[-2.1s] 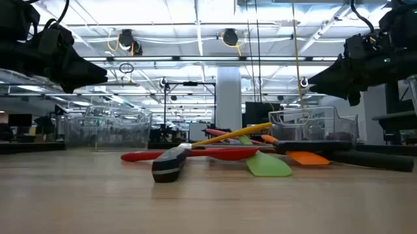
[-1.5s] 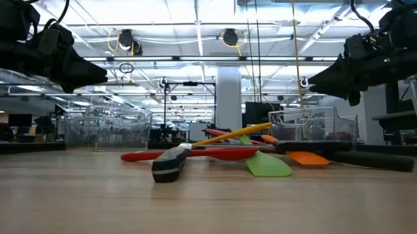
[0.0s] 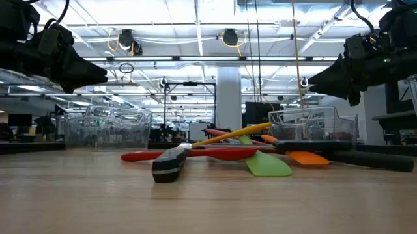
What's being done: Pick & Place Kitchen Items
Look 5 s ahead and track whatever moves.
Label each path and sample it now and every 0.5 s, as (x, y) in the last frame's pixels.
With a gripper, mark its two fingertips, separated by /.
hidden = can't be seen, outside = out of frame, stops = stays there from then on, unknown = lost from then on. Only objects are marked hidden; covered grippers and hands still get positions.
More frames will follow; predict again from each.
robot's left gripper: (108, 81)/(107, 74) (108, 81)/(107, 74) (108, 81)/(107, 74) (109, 77)/(109, 70) (111, 57)/(111, 48) (122, 45)/(124, 37) (159, 51)/(163, 41) (169, 77)/(179, 64) (156, 98)/(172, 84) (171, 79)/(186, 61) (172, 76)/(188, 56)

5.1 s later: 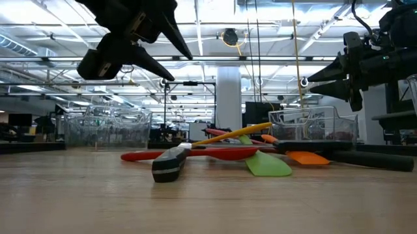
knife with black handle: (173, 160) (173, 160) (173, 160) (173, 160) (173, 160) (173, 160) (172, 160) (164, 160) (156, 160) (161, 116) (175, 45)
robot's left gripper: (176, 78)/(193, 57) (174, 105)/(197, 87) (166, 111)/(190, 96) (171, 111)/(193, 97) (170, 111)/(194, 97) (161, 123)/(197, 103) (154, 160)/(198, 140) (146, 178)/(185, 166) (154, 176)/(165, 173) (146, 151)/(157, 147) (197, 34)/(203, 24)

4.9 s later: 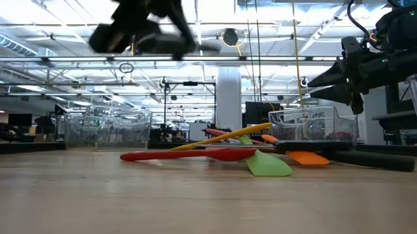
knife with black handle: (175, 45) hidden hidden (201, 45) (158, 67) (131, 79) (119, 88) (116, 101) (118, 111) (118, 117) (117, 124)
robot's left gripper: (187, 49)/(195, 40) outside outside (204, 56)/(211, 49) (154, 71)/(159, 68) (129, 84)/(134, 83) (107, 91)/(113, 91) (106, 106)/(112, 106) (110, 116)/(116, 116) (110, 116)/(116, 116) (107, 125)/(113, 125)

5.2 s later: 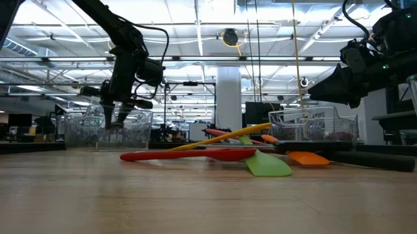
knife with black handle: (117, 126) (117, 134) (116, 140) stops
robot's left gripper: (106, 129)/(112, 130) (107, 137)/(113, 138) (104, 136)/(116, 138) (105, 123)/(122, 124) (133, 87)/(149, 82) (171, 59)/(186, 46) (182, 43)/(196, 29) (191, 56)/(203, 41) (177, 77)/(188, 61) (177, 80)/(186, 65) (161, 65)/(166, 48)
robot's right gripper: (310, 98)/(312, 103) (310, 98)/(312, 103) (310, 98)/(312, 103) (310, 98)/(312, 103) (310, 98)/(312, 103) (310, 98)/(311, 102) (310, 98)/(311, 102) (310, 98)/(311, 102) (307, 78)/(307, 87) (306, 40)/(303, 51) (285, 13)/(280, 24)

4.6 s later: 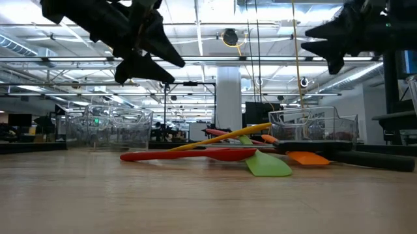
robot's left gripper: (175, 80)/(183, 64) (156, 62)/(160, 44) (134, 59)/(132, 41) (124, 57)/(119, 38) (114, 56)/(105, 39) (104, 43)/(92, 27) (102, 51)/(91, 40) (100, 65)/(91, 52) (97, 72)/(88, 59) stops
robot's right gripper: (304, 33)/(300, 44) (278, 10)/(273, 21) (243, 33)/(239, 41) (233, 73)/(230, 77) (235, 90)/(234, 95) (227, 85)/(226, 91) (225, 97)/(223, 103) (226, 101)/(225, 106) (230, 109)/(228, 114) (234, 133)/(232, 134) (230, 138)/(228, 138)

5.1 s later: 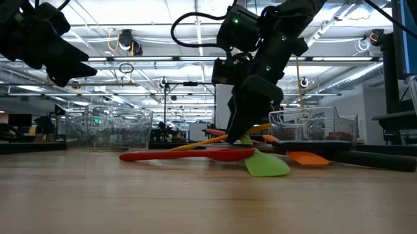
yellow spatula: (216, 139) (215, 139) (210, 123) (203, 96) (197, 74) hidden hidden hidden hidden (225, 8) (218, 27)
robot's right gripper: (231, 139)/(228, 138) (231, 140)/(229, 138) (229, 139)/(229, 138) (217, 118)/(217, 118) (218, 66)/(218, 67) outside outside outside outside (221, 15)/(220, 15) (239, 29)/(239, 26)

